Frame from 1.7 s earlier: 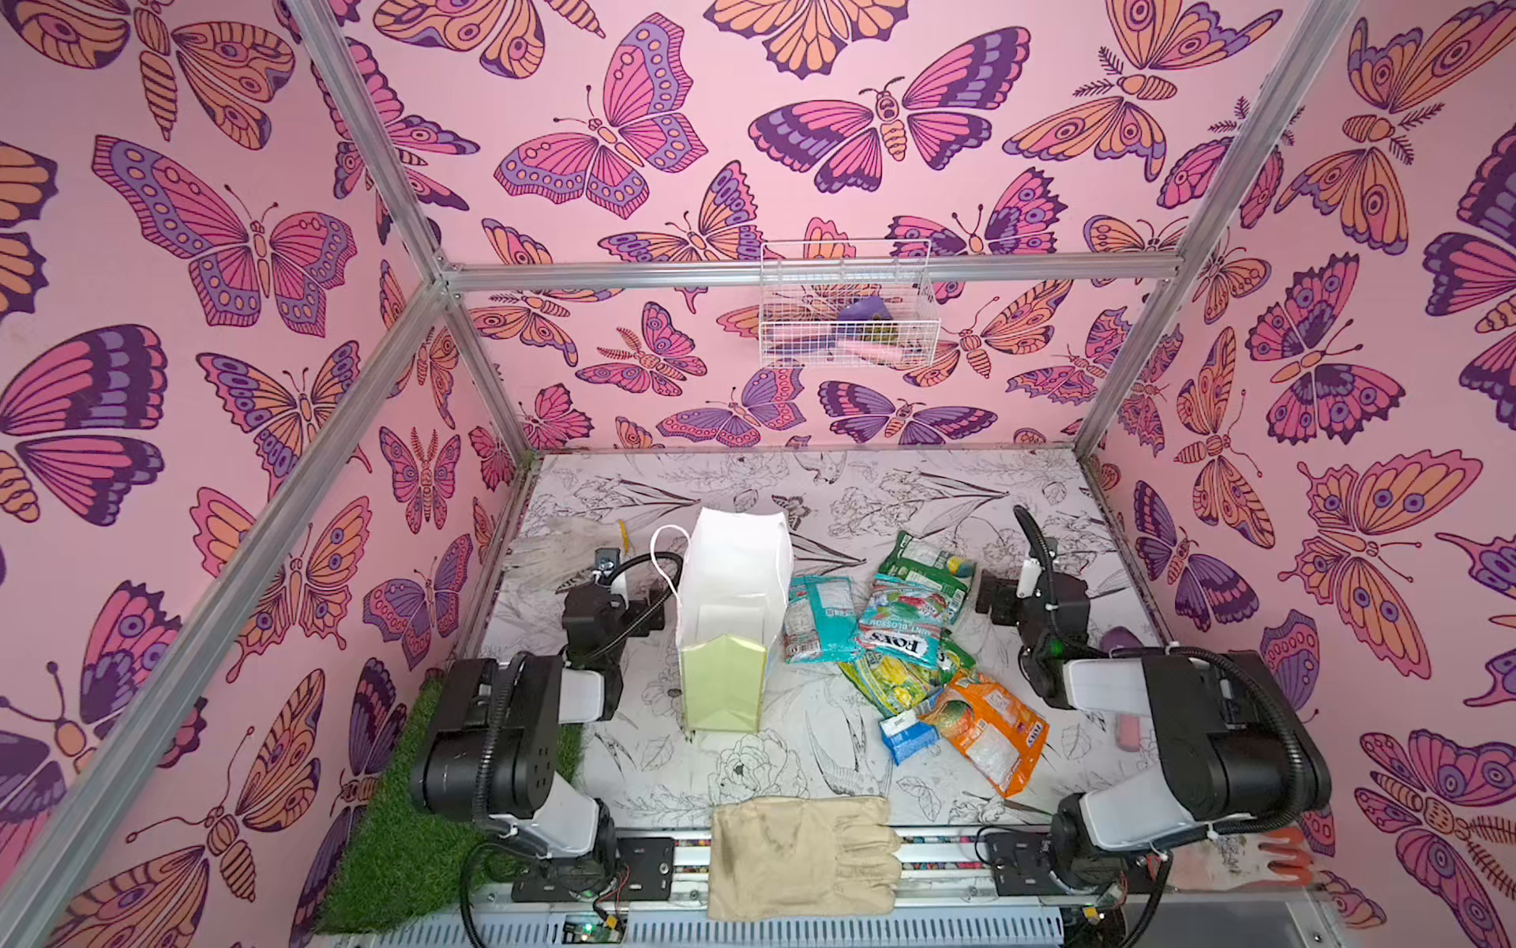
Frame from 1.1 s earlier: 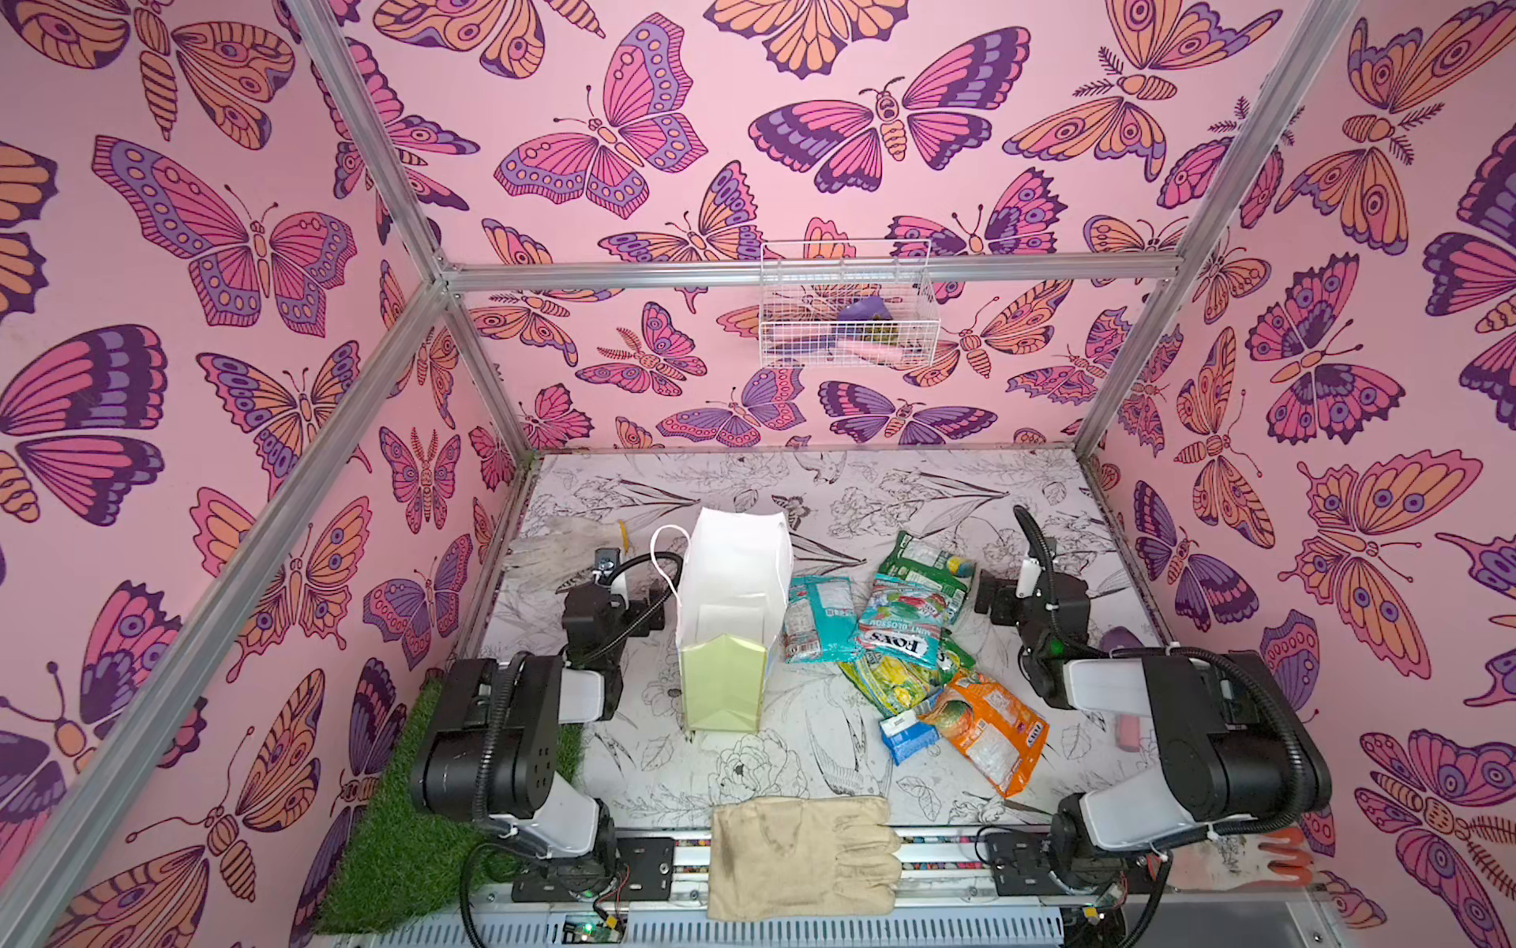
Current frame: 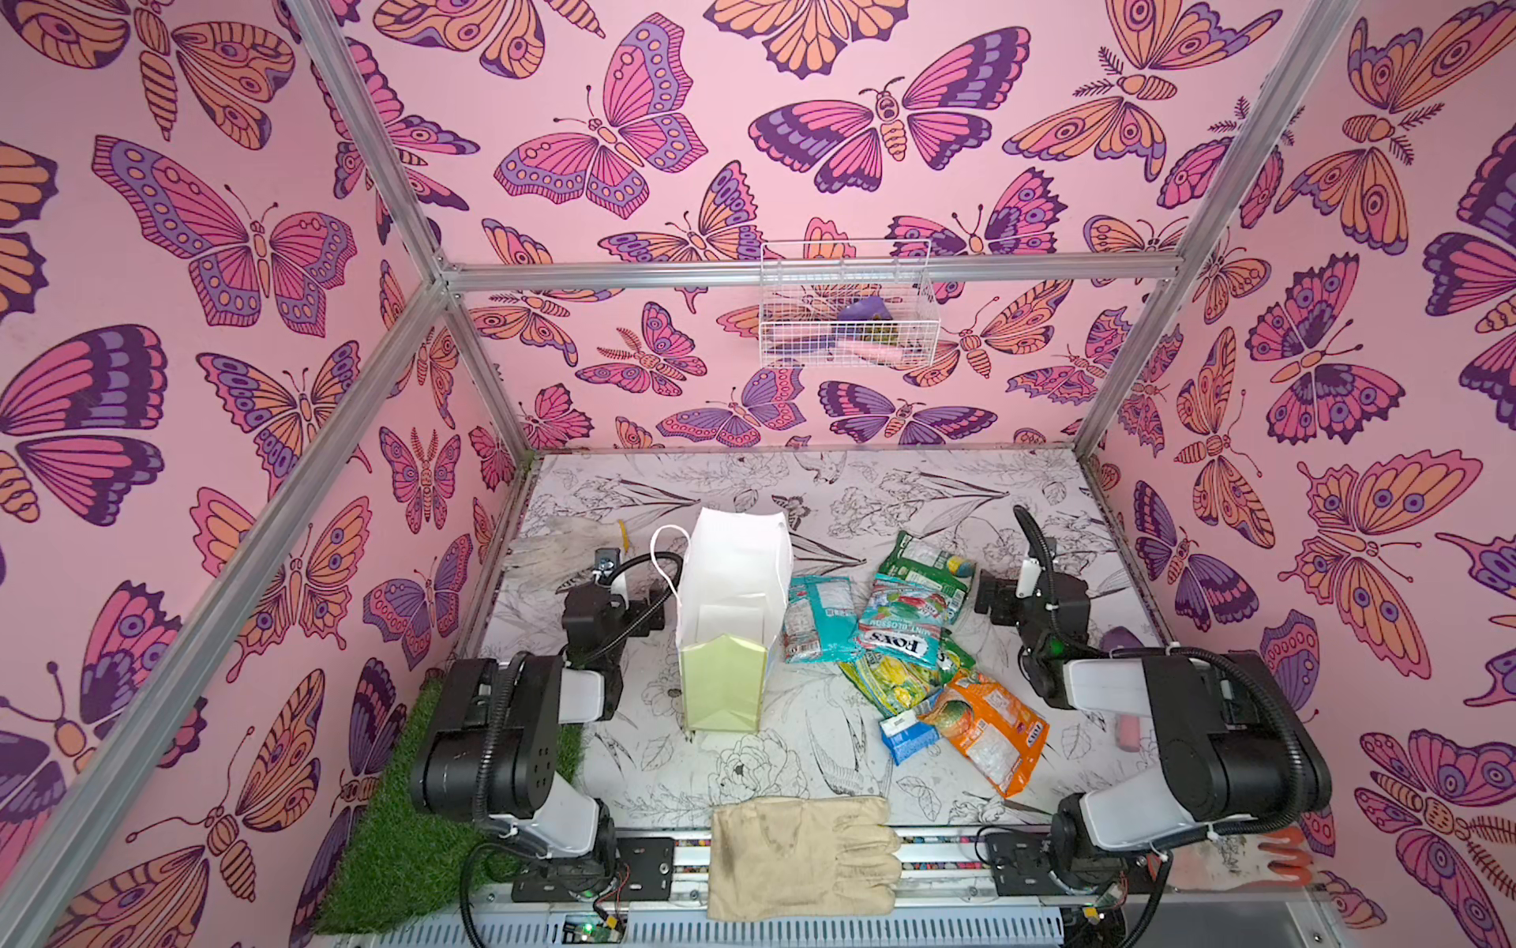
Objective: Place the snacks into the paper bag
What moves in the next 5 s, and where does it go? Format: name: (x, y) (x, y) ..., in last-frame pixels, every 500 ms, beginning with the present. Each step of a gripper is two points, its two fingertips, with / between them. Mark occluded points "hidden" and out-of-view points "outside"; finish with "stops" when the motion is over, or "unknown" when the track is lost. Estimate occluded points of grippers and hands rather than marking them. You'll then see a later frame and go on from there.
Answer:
left gripper: (668, 595)/(666, 621) (667, 595)/(664, 621) (664, 593)/(662, 619) (640, 563)/(641, 589) (617, 544)/(624, 574) (625, 600)/(640, 649) (633, 619)/(643, 673) (641, 631)/(646, 689) (647, 635)/(647, 697) (650, 619)/(641, 687) (667, 583)/(659, 629)
right gripper: (981, 576)/(976, 607) (981, 576)/(976, 607) (981, 576)/(976, 607) (990, 562)/(984, 592) (996, 551)/(991, 582) (981, 566)/(981, 600) (976, 590)/(982, 622) (969, 616)/(980, 646) (954, 629)/(969, 656) (940, 620)/(956, 646) (936, 613)/(951, 639)

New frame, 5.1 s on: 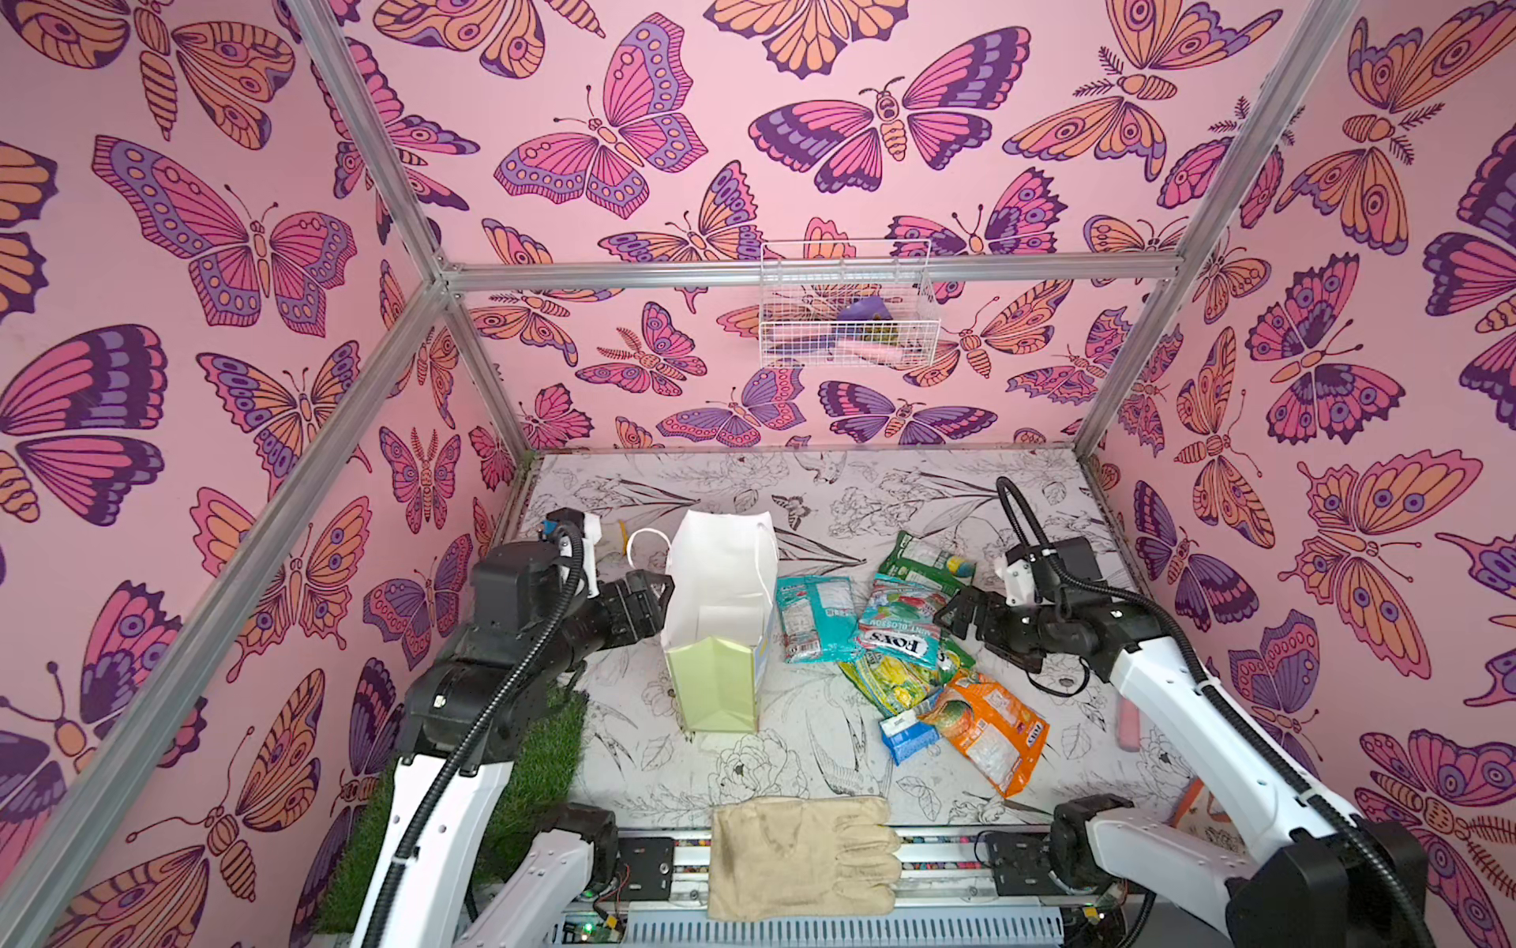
left gripper: (670, 576)/(663, 616) (692, 574)/(687, 609) (687, 580)/(687, 605) (685, 579)/(685, 596) stops
right gripper: (936, 611)/(950, 638) (929, 607)/(945, 633) (926, 604)/(943, 631) (931, 609)/(948, 634) (939, 617)/(956, 641) (953, 638)/(969, 660) (942, 628)/(957, 651) (921, 615)/(938, 638) stops

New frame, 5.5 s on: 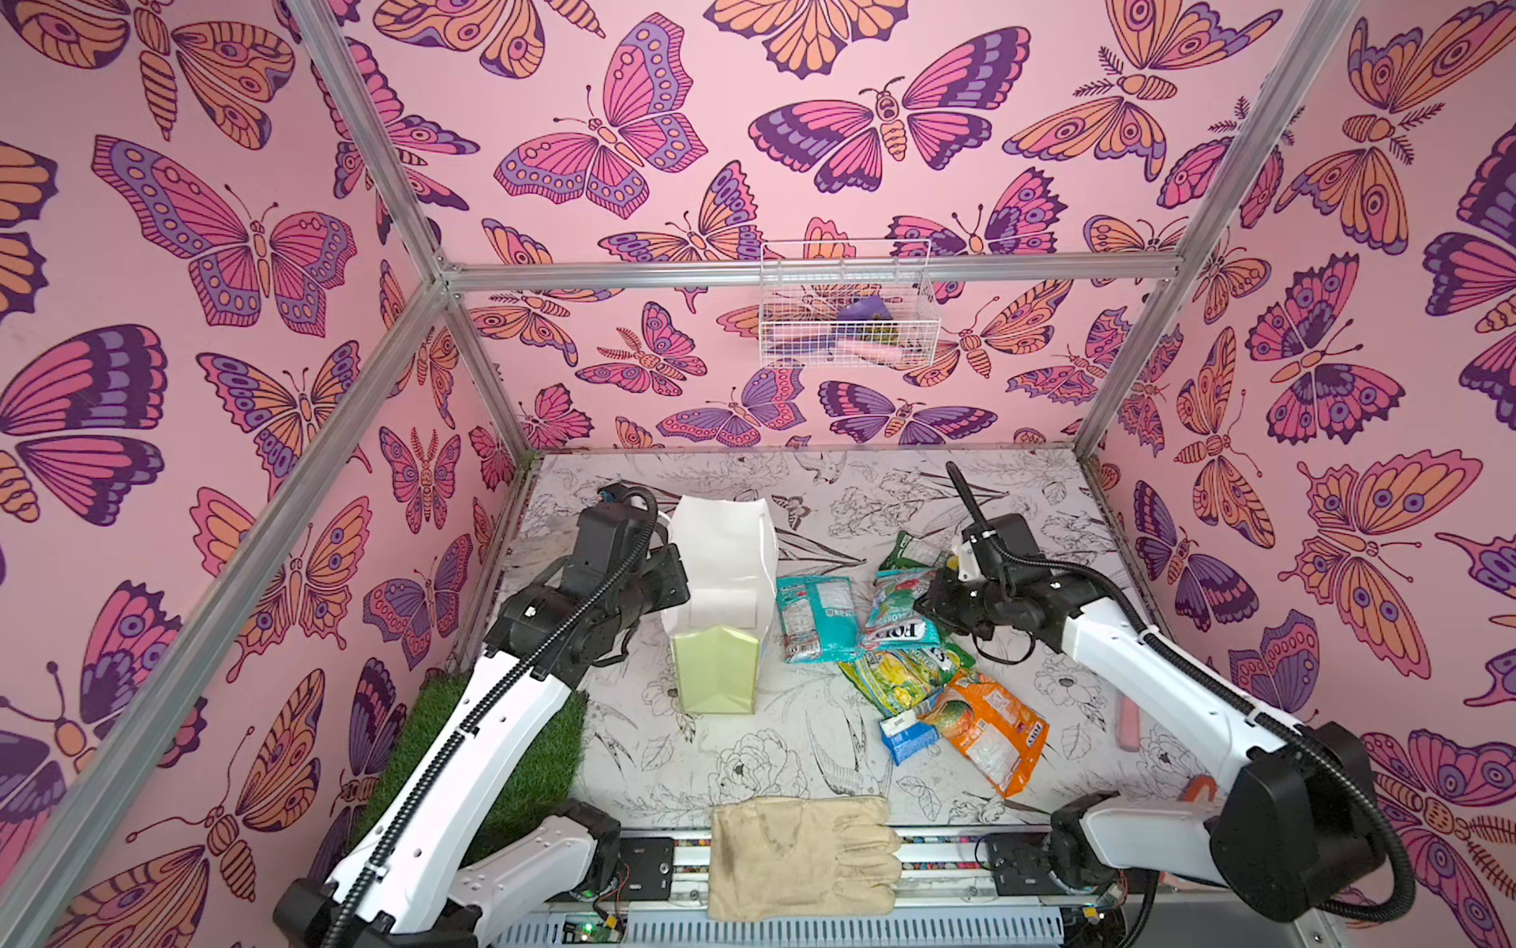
teal and pink Fox's candy packet: (902, 609) (893, 563) (882, 517) (858, 481) (812, 491) (804, 511) (795, 532) (792, 540) (781, 564) (756, 592) (737, 602)
left gripper: (685, 578)/(685, 592) (681, 572)/(681, 586) (679, 567)/(679, 581) (690, 569)/(690, 581) (706, 571)/(706, 583) (711, 573)/(711, 585) stops
right gripper: (914, 602)/(921, 611) (904, 559)/(910, 568) (892, 515)/(897, 524) (870, 480)/(877, 490) (824, 488)/(831, 498) (812, 508)/(818, 518) (801, 527)/(806, 539) (795, 532)/(800, 544) (791, 532)/(800, 558) (788, 531)/(802, 572) (783, 532)/(801, 576)

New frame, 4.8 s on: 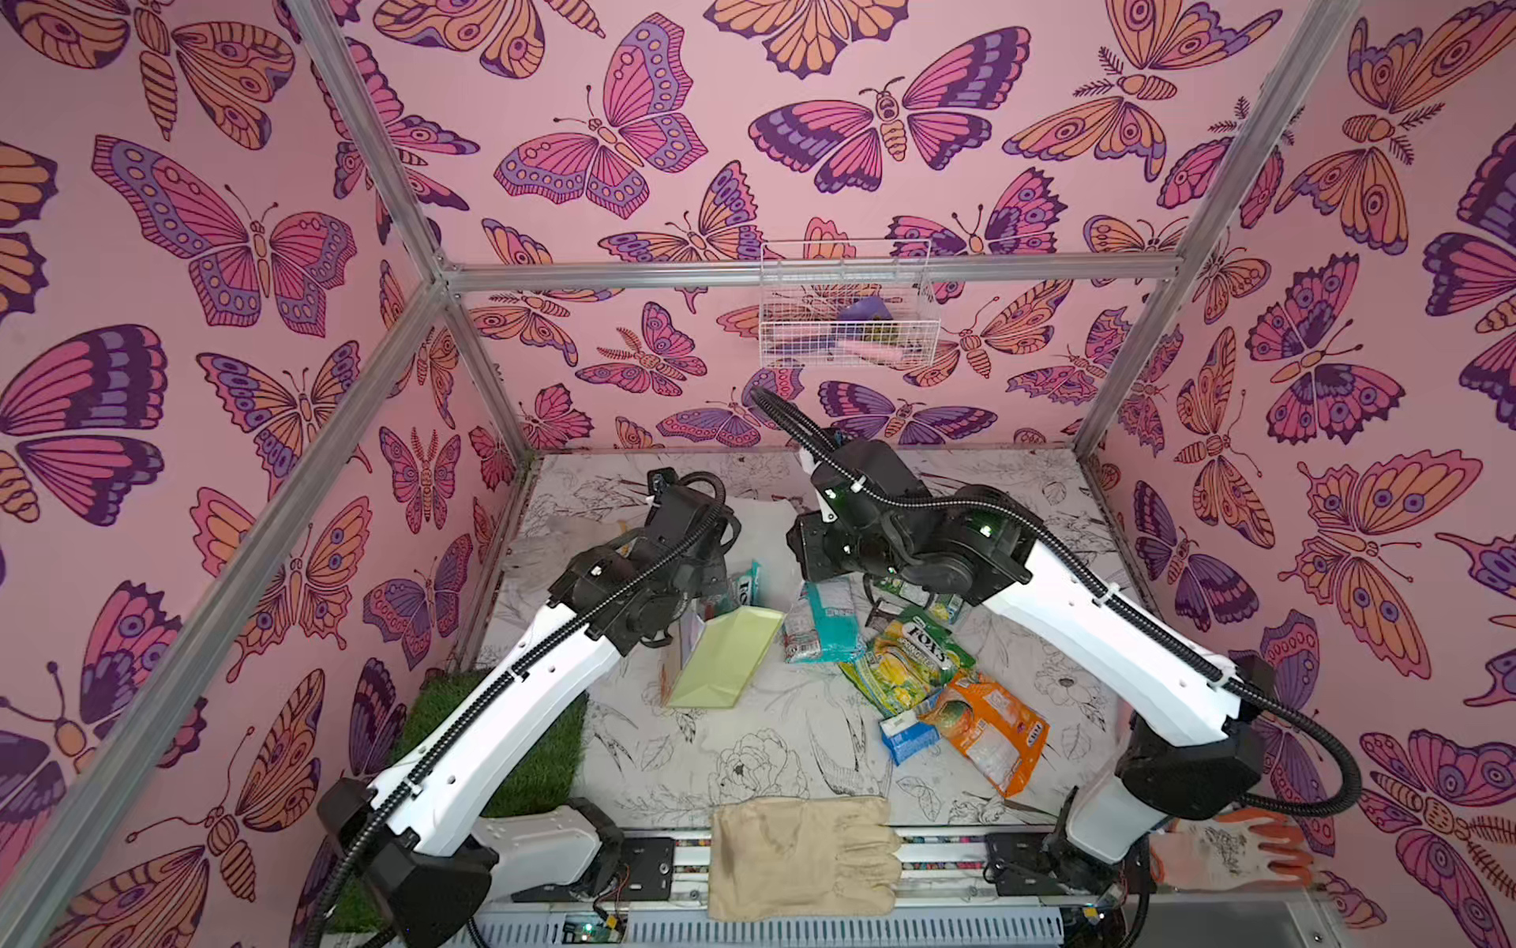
right gripper: (787, 531)/(803, 576) (779, 533)/(798, 576) (816, 525)/(835, 569) (862, 530)/(881, 573) (881, 549)/(900, 585) (875, 566)/(893, 595) (860, 581)/(877, 605) (844, 596)/(861, 616) (839, 603)/(857, 620) (835, 609)/(853, 624) (831, 614)/(850, 628)

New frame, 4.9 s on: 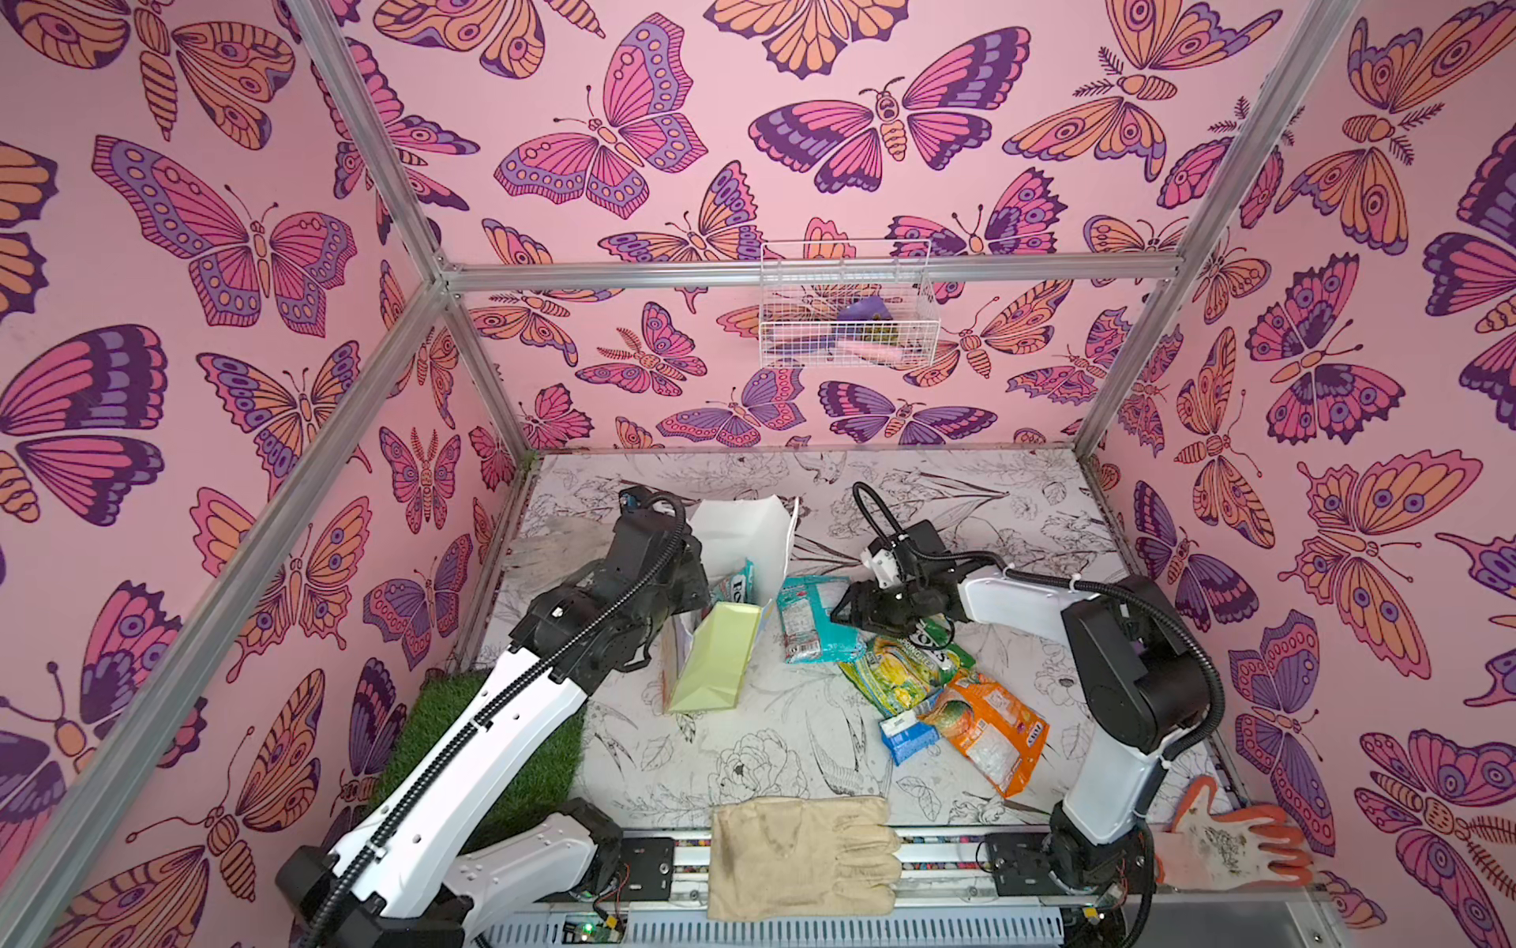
teal snack packet with white label: (817, 619) (817, 619) (817, 619) (819, 620) (822, 622) (828, 622) (837, 619) (845, 603) (855, 586) (867, 559) (884, 536)
right gripper: (831, 614)/(850, 628) (831, 616)/(848, 628) (831, 618)/(846, 628) (834, 619)/(846, 627) (838, 619)/(847, 626) (843, 616)/(850, 623) (849, 610)/(856, 617) (857, 596)/(862, 603) (867, 581)/(872, 588) (879, 559)/(884, 566) (895, 538)/(900, 545)

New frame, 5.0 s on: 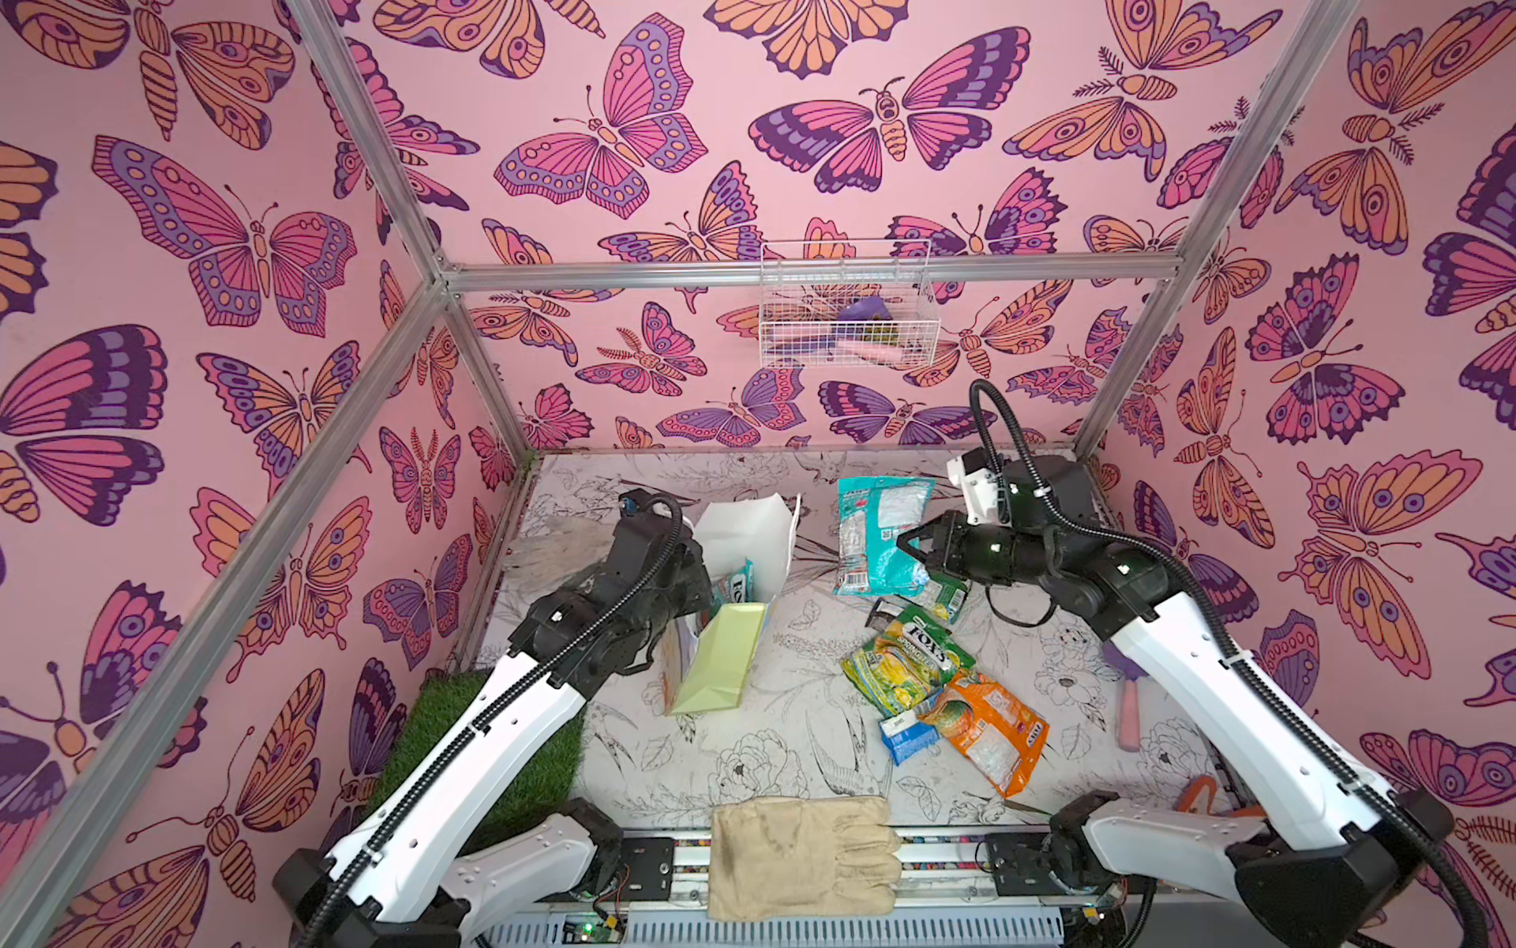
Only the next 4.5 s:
teal snack packet with white label: (884, 536) (895, 505) (877, 486) (833, 479) (796, 491) (767, 508) (752, 525) (740, 546) (737, 553) (737, 559)
right gripper: (895, 538)/(900, 545) (907, 510)/(912, 517) (890, 495)/(895, 502) (850, 488)/(854, 495) (811, 496)/(816, 503) (775, 513)/(779, 520) (761, 528)/(766, 535) (752, 546)/(756, 553) (748, 553)/(753, 560) (744, 557)/(749, 564)

